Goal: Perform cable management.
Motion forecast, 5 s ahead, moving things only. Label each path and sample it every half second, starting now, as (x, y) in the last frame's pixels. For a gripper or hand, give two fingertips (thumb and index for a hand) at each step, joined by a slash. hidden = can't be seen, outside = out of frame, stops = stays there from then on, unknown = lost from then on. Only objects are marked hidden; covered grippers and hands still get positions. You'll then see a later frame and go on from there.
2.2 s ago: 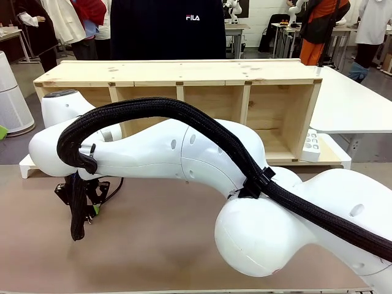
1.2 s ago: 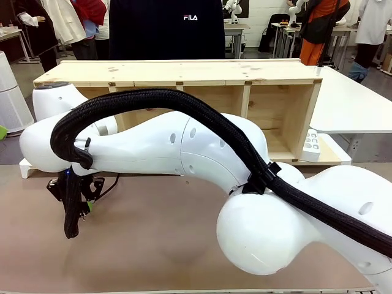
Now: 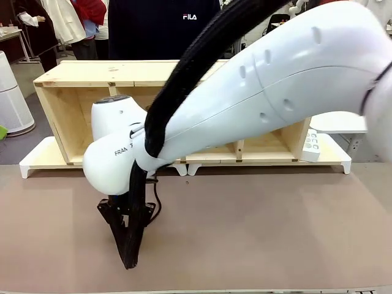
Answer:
black power cable with plug: (157, 196) (169, 205) (183, 204) (194, 201) (196, 200) (196, 200) (200, 193) (205, 187) (234, 188) (254, 187) (263, 181)
robot's right gripper: (137, 237)/(124, 235) (148, 239)/(135, 236) (170, 236)/(157, 231) (179, 235)/(167, 227) (180, 235)/(168, 227) (180, 235)/(168, 227) (193, 235)/(180, 227) (222, 213)/(210, 205) (282, 184)/(273, 175) (329, 173)/(322, 162) (346, 163)/(339, 152)

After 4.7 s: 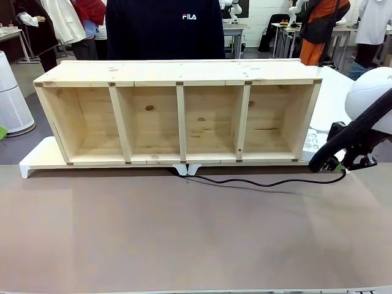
black power cable with plug: (260, 185) (265, 178) (265, 178) (264, 175) (264, 172) (268, 170) (263, 172) (261, 173) stops
robot's right gripper: (335, 170)/(328, 159) (350, 158)/(344, 147) (333, 146)/(328, 135) (329, 139)/(325, 128) (329, 130)/(325, 119) (350, 136)/(343, 127) (352, 122)/(344, 113) (347, 119)/(338, 111) (342, 118)/(333, 109) stops

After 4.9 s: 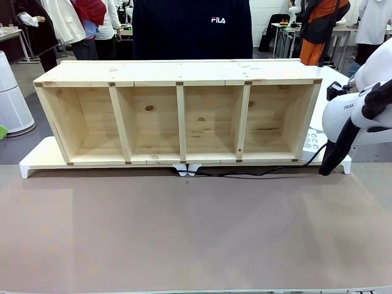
robot's right gripper: (342, 118)/(333, 110) (342, 118)/(333, 110) (342, 118)/(333, 110) (342, 118)/(333, 110) (342, 118)/(333, 110) (342, 118)/(333, 109) (348, 120)/(331, 105) (351, 120)/(332, 102) stops

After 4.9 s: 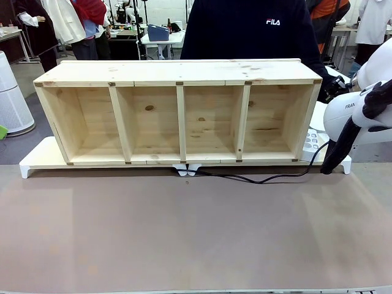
black power cable with plug: (263, 181) (261, 162) (264, 172) (264, 173) (264, 171) stops
human hand: outside outside outside outside (322, 92)/(328, 98) (318, 101)/(324, 104) (309, 124)/(315, 128) (307, 130)/(314, 135) stops

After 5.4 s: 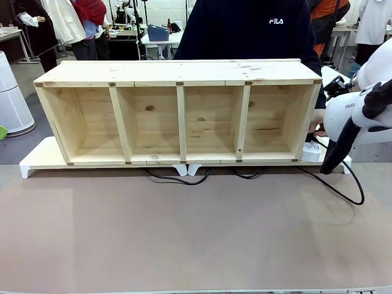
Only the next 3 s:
human hand: (309, 132)/(314, 135) (309, 132)/(315, 136) (314, 134)/(321, 135) (312, 135)/(320, 135) (310, 135)/(319, 136) (309, 120)/(315, 118) outside

